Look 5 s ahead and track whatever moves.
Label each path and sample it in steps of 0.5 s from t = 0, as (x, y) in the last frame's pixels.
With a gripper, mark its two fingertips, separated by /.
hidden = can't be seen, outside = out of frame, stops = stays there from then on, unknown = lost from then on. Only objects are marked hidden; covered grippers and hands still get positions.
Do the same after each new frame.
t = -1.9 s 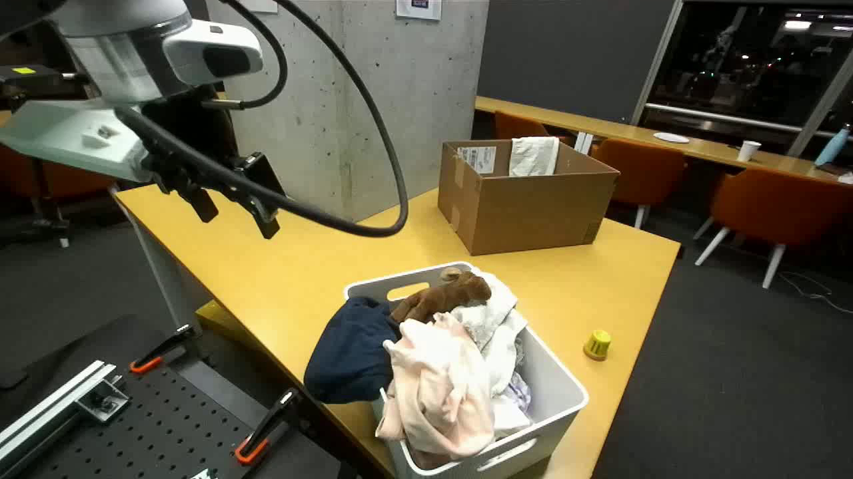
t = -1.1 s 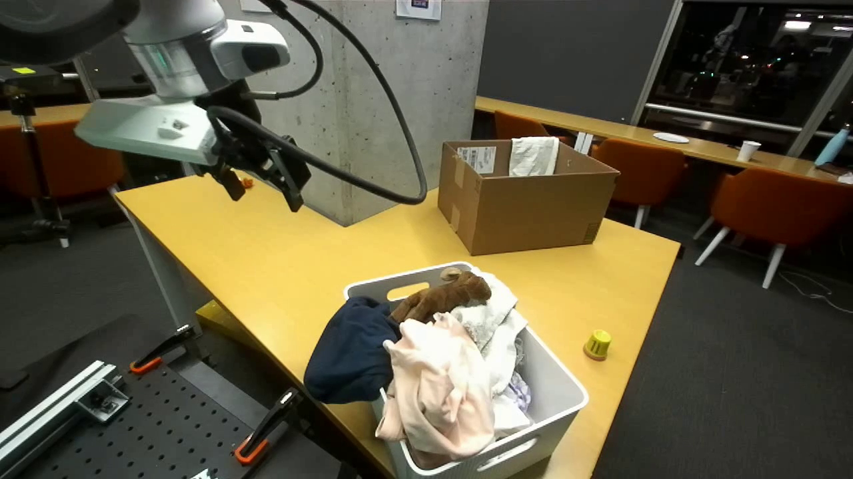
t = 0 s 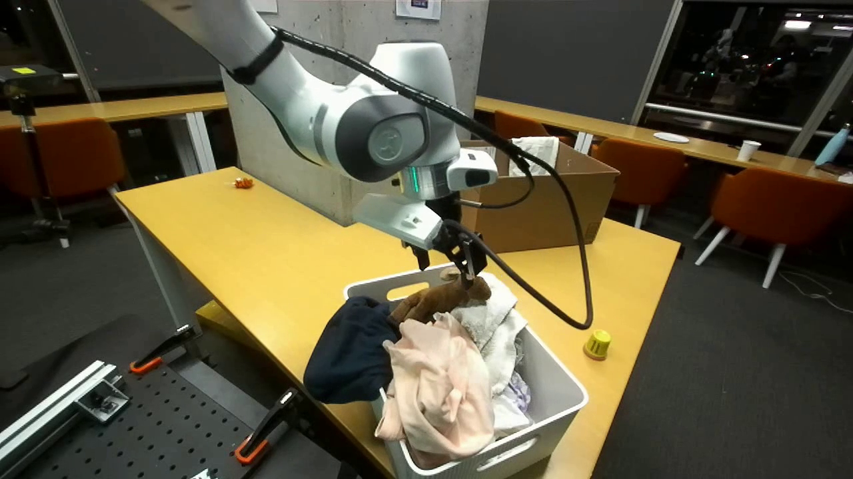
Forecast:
brown plush toy: (441, 297) (441, 297) (441, 297) (440, 300) (447, 287) (408, 210) (376, 211) (347, 233) (318, 255) (341, 262) (361, 274)
gripper: (467, 287)/(426, 270) (489, 283)/(451, 270) (486, 289)/(454, 277) (479, 299)/(468, 293) (482, 271)/(478, 269) (445, 167)/(441, 166) (337, 166)/(333, 166) (297, 217)/(292, 216) (330, 228)/(327, 228) (361, 222)/(347, 221) (407, 217)/(371, 218)

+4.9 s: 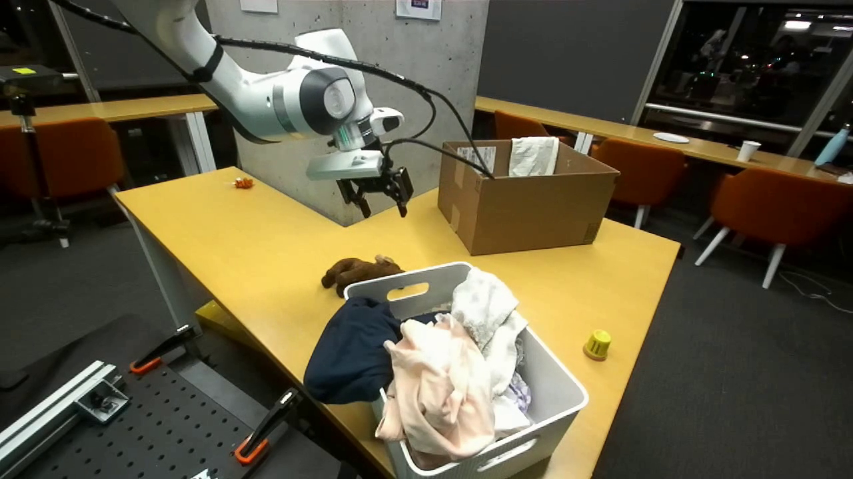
navy blue cloth: (357, 349) (357, 349) (357, 349) (357, 350) (357, 350) (369, 320) (381, 290) (395, 256) (396, 253) (383, 258) (369, 262)
gripper: (403, 215)/(370, 216) (384, 254)/(343, 253) (352, 302)/(311, 295) (351, 326)/(312, 318) (347, 336)/(327, 331) (350, 328)/(348, 328) (382, 269)/(381, 269) (394, 189)/(392, 189) (380, 182)/(379, 183) (352, 201)/(350, 201) (322, 198)/(316, 199)

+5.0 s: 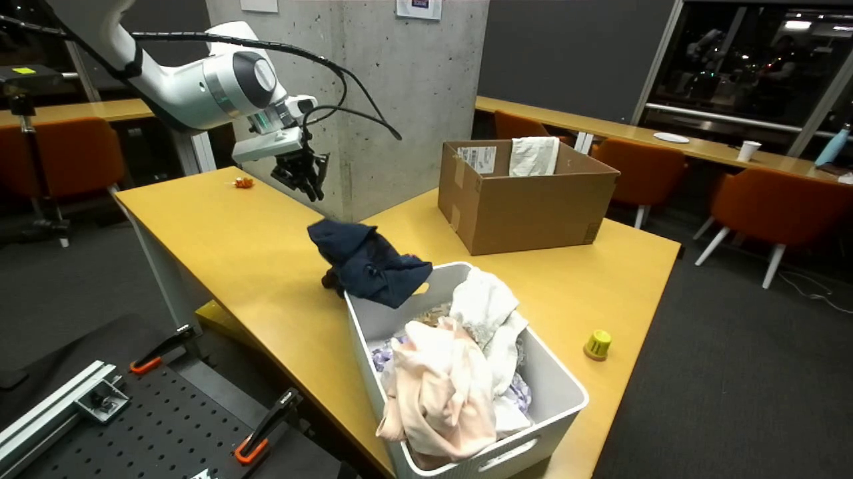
navy blue cloth: (369, 262) (353, 283) (352, 285) (352, 285) (352, 285) (352, 285) (352, 286) (353, 284) (357, 274) (352, 263) (348, 257)
gripper: (322, 198)/(316, 199) (340, 193)/(315, 199) (365, 219)/(330, 222) (364, 260)/(328, 254) (354, 279)/(320, 270) (360, 283)/(330, 275) (353, 281)/(342, 278) (354, 272)/(353, 271) (374, 237)/(373, 237) (354, 190)/(353, 190) (332, 193)/(332, 193)

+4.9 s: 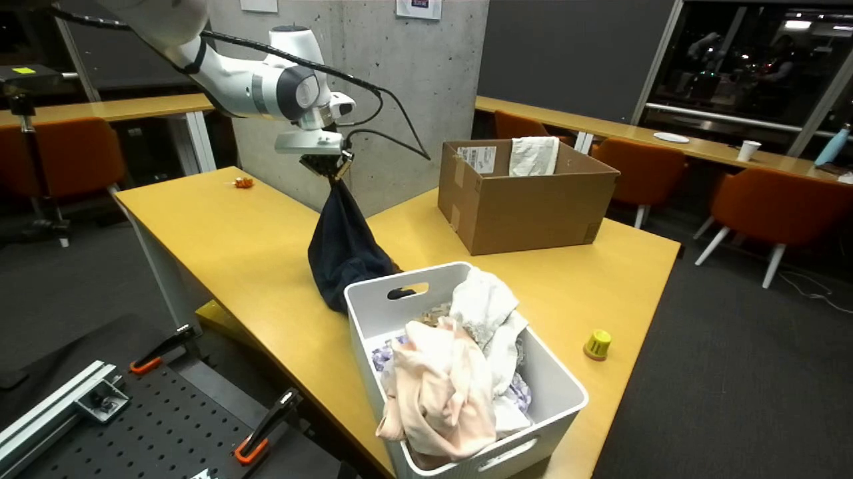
navy blue cloth: (348, 255) (349, 262) (350, 269) (350, 275) (350, 275) (350, 275) (350, 276) (351, 277) (354, 277) (354, 274) (351, 269)
gripper: (336, 187)/(335, 187) (330, 203)/(321, 203) (353, 193)/(326, 195) (376, 226)/(342, 226) (346, 258)/(312, 253) (337, 265)/(305, 260) (343, 257)/(311, 255) (355, 259)/(325, 258) (359, 264)/(329, 263) (356, 266)/(340, 265) (344, 252)/(339, 250)

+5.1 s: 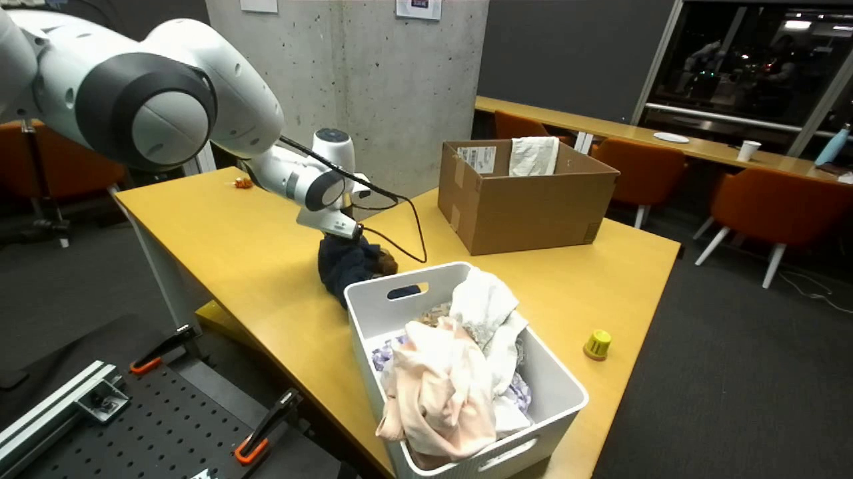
brown plush toy: (361, 269) (344, 261) (333, 257) stops
navy blue cloth: (350, 269) (320, 241) (305, 228) (315, 238) (323, 245) (323, 247) (323, 247) (323, 248) (323, 249) (326, 248) (344, 250)
gripper: (343, 246)/(337, 245) (311, 189)/(306, 187) (296, 175)/(291, 173) (334, 197)/(328, 196) (343, 211)/(331, 210) (375, 205)/(347, 205) (364, 222)/(333, 219) (336, 228)/(308, 225) (327, 231)/(317, 230) (334, 218)/(333, 218) (365, 217)/(363, 217)

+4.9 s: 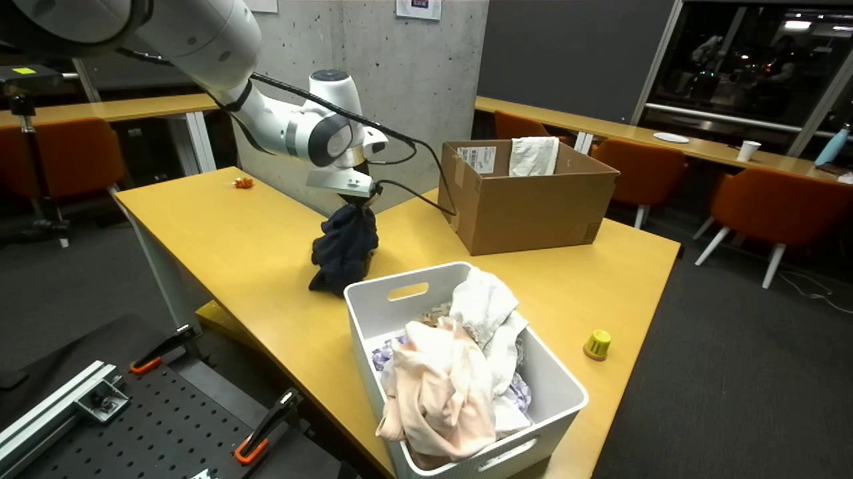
gripper: (363, 214)/(361, 214) (366, 243)/(364, 243) (373, 232)/(353, 230) (342, 209)/(310, 206) (320, 226)/(288, 224) (332, 235)/(301, 234) (342, 242)/(311, 240) (349, 243)/(318, 242) (344, 255)/(315, 253) (337, 259)/(325, 258) (337, 243)/(335, 243)

